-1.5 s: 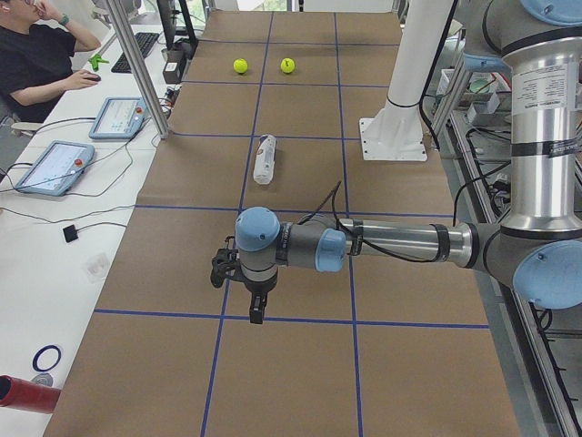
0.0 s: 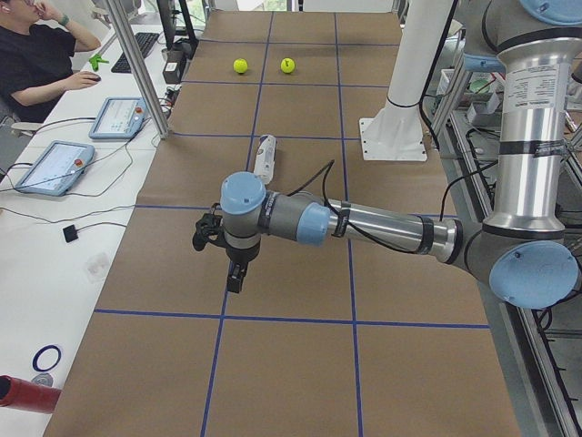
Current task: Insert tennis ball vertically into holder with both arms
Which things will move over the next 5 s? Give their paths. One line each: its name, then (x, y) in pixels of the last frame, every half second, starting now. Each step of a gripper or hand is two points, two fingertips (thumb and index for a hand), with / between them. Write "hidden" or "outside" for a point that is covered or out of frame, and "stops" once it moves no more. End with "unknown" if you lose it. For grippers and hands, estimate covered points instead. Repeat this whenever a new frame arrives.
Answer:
robot's left gripper: (238, 289)/(248, 260) (226, 240)/(242, 216) (224, 195)/(245, 177) (228, 165)/(250, 154) (239, 138)/(262, 134) (253, 126)/(275, 123) (256, 122)/(277, 123) (254, 127)/(275, 129) (251, 130)/(271, 134) (255, 133)/(274, 137) (257, 136)/(277, 139)

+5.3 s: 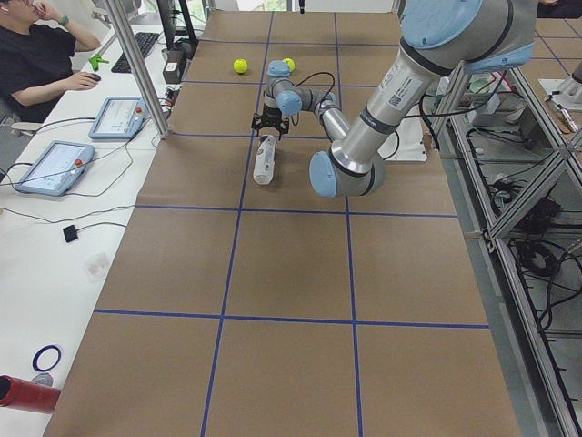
clear tennis ball can: (265, 159) (265, 159) (265, 159) (265, 156) (265, 149) (265, 137) (267, 119) (268, 102) (267, 103) (266, 110) (267, 114)
robot's left gripper: (259, 137)/(279, 140) (259, 139)/(279, 142) (258, 140)/(278, 143) (258, 141)/(277, 144) (259, 138)/(275, 141) (259, 110)/(275, 113) (255, 88)/(271, 87) (253, 78)/(269, 71) (254, 82)/(270, 73) (250, 99)/(266, 90) (251, 105)/(267, 97)

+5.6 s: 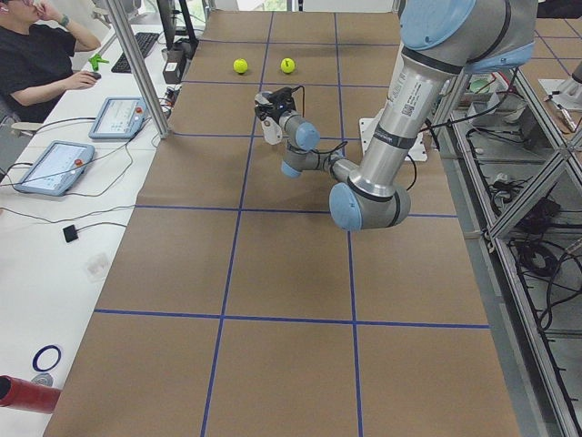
robot's left gripper: (257, 102)/(273, 95) (259, 102)/(275, 95) (260, 102)/(276, 95) (261, 103)/(276, 96) (260, 104)/(278, 96) (260, 104)/(278, 96) (260, 99)/(280, 90) (260, 95)/(280, 86) (259, 121)/(280, 113) (262, 138)/(282, 129) (266, 141)/(286, 132)
robot's right gripper: (301, 12)/(301, 6) (301, 12)/(301, 6) (301, 12)/(301, 6) (301, 12)/(301, 6) (301, 12)/(301, 6) (301, 12)/(301, 6) (302, 12)/(302, 6) (302, 12)/(302, 6) (299, 10)/(298, 4) (292, 16)/(290, 6) (292, 31)/(291, 21)

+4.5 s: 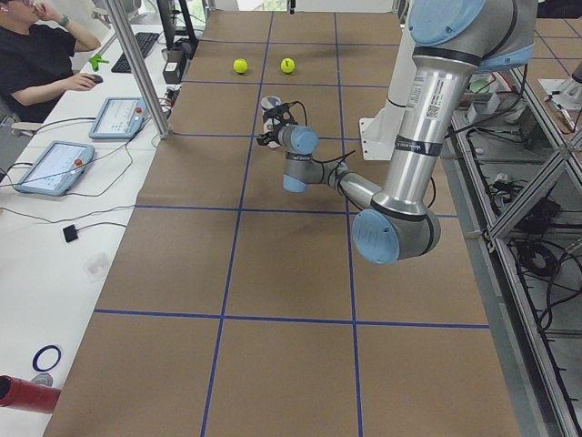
yellow tennis ball: (287, 66) (287, 66) (287, 66) (287, 66) (287, 66) (287, 66) (287, 66) (287, 66) (287, 66) (283, 58) (279, 54)
hand on the left: (90, 76)/(97, 79) (90, 76)/(97, 79) (90, 76)/(97, 79) (85, 79)/(92, 82) (73, 86)/(82, 89) (48, 104)/(55, 111) (24, 122)/(29, 134) (20, 122)/(25, 133) stops
hand on the right: (36, 13)/(32, 5) (36, 13)/(32, 5) (36, 13)/(32, 5) (36, 15)/(31, 8) (35, 20)/(29, 13) (35, 26)/(29, 20) (35, 30)/(29, 24) (33, 31)/(28, 23) (30, 31)/(27, 21) (32, 30)/(29, 20) (35, 28)/(31, 18)
robot's right gripper: (292, 16)/(290, 6) (292, 30)/(291, 21) (294, 42)/(292, 34) (293, 53)/(291, 45) (290, 58)/(288, 49) (284, 63)/(282, 54) (286, 65)/(284, 56) (290, 71)/(287, 61) (291, 72)/(289, 63) (287, 65)/(285, 58) (282, 58)/(281, 51)

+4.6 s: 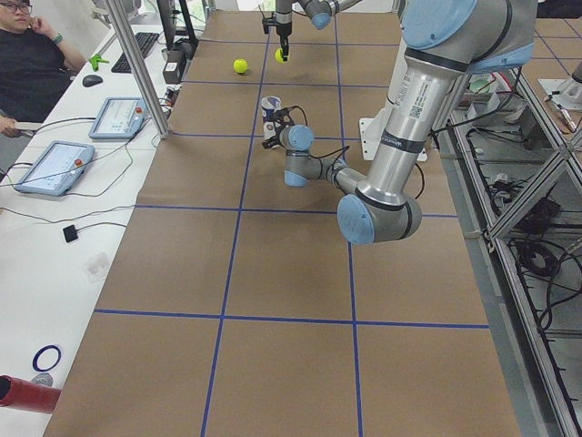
yellow tennis ball: (282, 56) (279, 53) (276, 51) (275, 50) (275, 50) (273, 49) (271, 48) (271, 47) (272, 47) (273, 46) (271, 58)
hand on the right: (33, 29)/(30, 19) (35, 27)/(31, 17) (37, 23)/(31, 14) (38, 16)/(30, 8) (38, 10)/(28, 3) (39, 11)/(30, 3) (41, 12)/(32, 4) (39, 14)/(30, 5) (36, 16)/(28, 7) (33, 19)/(26, 9) (30, 21)/(23, 12)
robot's left gripper: (267, 141)/(286, 132) (265, 139)/(283, 130) (263, 134)/(281, 126) (264, 134)/(282, 126) (265, 132)/(283, 124) stops
robot's right gripper: (285, 62)/(284, 55) (281, 58)/(280, 51) (279, 57)/(277, 50) (279, 56)/(277, 50) (278, 56)/(276, 49) (276, 55)/(274, 49) (275, 54)/(272, 48) (273, 53)/(271, 49) (273, 52)/(273, 49) (274, 51)/(275, 51) (269, 70)/(271, 69)

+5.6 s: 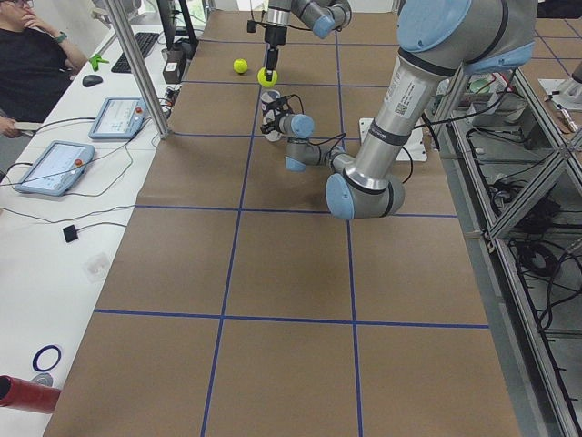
yellow tennis ball: (267, 77) (267, 82) (267, 86) (268, 99) (271, 122) (272, 133) stops
robot's right gripper: (267, 82)/(269, 79) (268, 87)/(270, 84) (267, 90)/(270, 87) (266, 89)/(269, 84) (267, 85)/(270, 81) (267, 82)/(270, 78) (260, 72)/(264, 67) (246, 60)/(247, 52) (236, 49)/(233, 38) (237, 61)/(234, 51) (242, 69)/(239, 58)

